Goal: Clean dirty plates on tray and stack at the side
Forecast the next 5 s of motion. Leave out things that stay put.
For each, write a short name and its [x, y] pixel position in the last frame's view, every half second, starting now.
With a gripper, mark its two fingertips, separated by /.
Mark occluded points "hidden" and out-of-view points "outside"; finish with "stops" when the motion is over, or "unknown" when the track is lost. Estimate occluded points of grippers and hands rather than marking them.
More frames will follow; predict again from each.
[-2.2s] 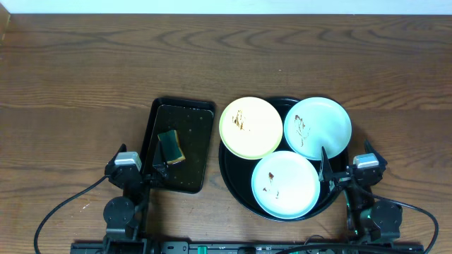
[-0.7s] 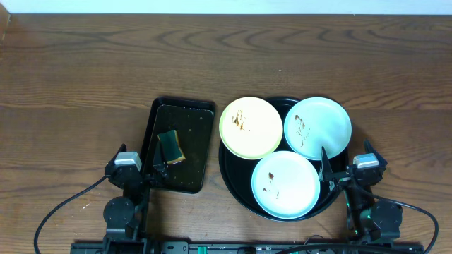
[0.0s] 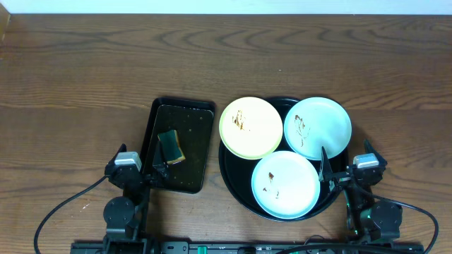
robot's left gripper: [125, 145]/[158, 142] [125, 145]/[158, 142] [125, 144]/[158, 142] [146, 141]/[176, 144] [166, 118]/[194, 119] [166, 131]/[193, 131] [164, 132]/[192, 131] [164, 132]/[191, 131] [165, 131]/[190, 130] [152, 138]/[174, 134] [160, 143]/[186, 138]

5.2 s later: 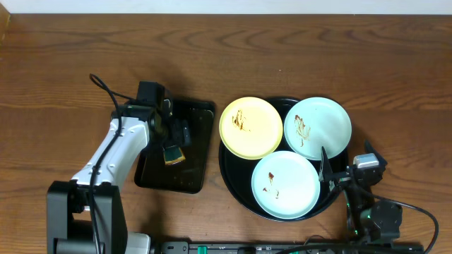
robot's left gripper: [163, 144]/[189, 138] [162, 134]/[188, 128] [171, 132]/[179, 131] [171, 132]/[179, 130] [160, 139]/[185, 134] [165, 161]/[192, 160] [166, 160]/[193, 160] [169, 154]/[184, 155] [176, 153]/[177, 153] [164, 147]/[186, 148] [171, 134]/[190, 139]

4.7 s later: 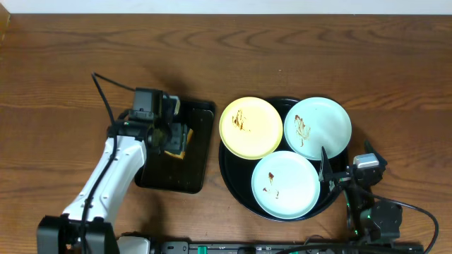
green and yellow sponge: [179, 143] [179, 143] [179, 143] [179, 140] [176, 140] [168, 143] [171, 146] [182, 147] [206, 150] [222, 155] [239, 163]
robot's left gripper: [165, 132]/[187, 134] [169, 134]/[190, 140] [167, 138]/[189, 143] [179, 139]/[180, 139] [175, 131]/[176, 132] [165, 139]/[167, 139] [167, 143]/[169, 143] [179, 144]/[181, 144] [206, 147]/[208, 147] [219, 149]/[220, 150] [244, 157]/[245, 158]
robot's right gripper: [323, 148]/[362, 141] [323, 148]/[362, 141] [323, 148]/[362, 141] [323, 148]/[362, 141] [323, 148]/[362, 141] [323, 148]/[362, 141] [321, 155]/[358, 150] [322, 177]/[357, 189] [300, 174]/[333, 184] [299, 184]/[325, 194] [301, 186]/[308, 189]

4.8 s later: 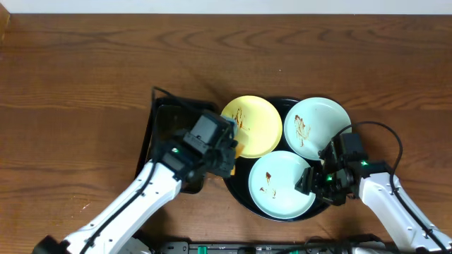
green and yellow sponge: [231, 158] [252, 169] [265, 176] [273, 177] [287, 180] [289, 179] [277, 178] [260, 173] [263, 174] [279, 182] [289, 186]
light blue plate with small stains: [282, 185] [276, 183] [272, 180] stops
yellow plate: [251, 127] [251, 122] [251, 118] stops
robot's left gripper: [231, 154]/[233, 155] [260, 168]/[262, 169] [266, 173]/[267, 173] [268, 172]/[270, 173] [292, 181]/[294, 182] [292, 181]/[294, 181] [268, 174]/[270, 174] [250, 166]/[252, 166] [263, 174]/[265, 174] [289, 184]/[290, 184] [287, 189]/[289, 189]
robot's right gripper: [296, 187]/[314, 194] [303, 187]/[305, 188] [299, 186]/[306, 190] [301, 189]/[301, 189] [301, 190]/[301, 190] stops

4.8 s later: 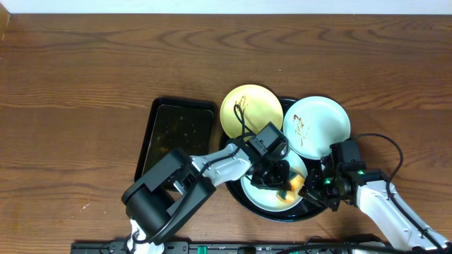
green and yellow sponge: [290, 187] [288, 184] [286, 180] [285, 177] [271, 173] [257, 169] [244, 163] [229, 154] [214, 145] [203, 143] [200, 144]
light blue plate with small stains: [274, 178] [274, 178] [274, 178] [275, 178] [273, 178] [271, 178] [271, 178] [273, 177] [276, 176] [280, 155] [295, 154]
robot's left gripper: [292, 189]/[293, 189] [263, 177]/[264, 177] [253, 168]/[255, 168] [288, 177]/[289, 177] [288, 168]/[289, 168] [256, 162]/[257, 162] [246, 164]/[247, 165] [234, 157]/[235, 157] [208, 139]/[210, 140] [196, 136]/[198, 136] [198, 138]/[200, 138]
robot's right gripper: [301, 194]/[301, 194] [301, 194]/[301, 194] [300, 194]/[300, 194] [301, 194]/[301, 194] [301, 194]/[301, 194] [301, 194]/[301, 194] [298, 194]/[298, 194] [299, 194]/[299, 194] [301, 193]/[301, 193] [309, 164]/[309, 164] [323, 169]/[323, 169]

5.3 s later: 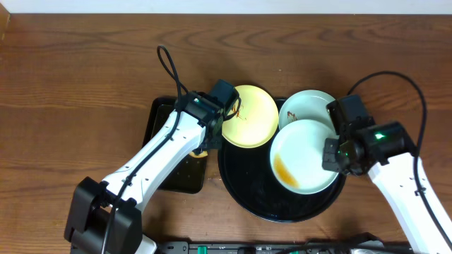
green and yellow sponge: [200, 145] [181, 142] [166, 147] [169, 147] [171, 147] [172, 147] [173, 147] [172, 148] stops
light blue plate with small stains: [306, 157] [323, 143] [335, 131] [323, 117] [315, 105] [316, 104] [327, 106] [377, 101] [402, 117] [412, 123] [413, 123]
robot's left gripper: [199, 139]/[201, 139] [179, 136]/[181, 136] [163, 142]/[165, 142] [169, 144]/[170, 143] [169, 143]/[171, 143] [170, 142]/[172, 142] [171, 143]/[173, 142] [171, 144]/[172, 144] stops
robot's right gripper: [340, 161]/[340, 161] [360, 148]/[360, 148] [372, 132]/[372, 132] [347, 113]/[347, 113] [341, 107]/[341, 107] [343, 105]/[343, 105] [345, 110]/[345, 110] [430, 114]/[430, 114] [444, 137]/[444, 137] [419, 113]/[436, 133] [323, 120]/[349, 135]

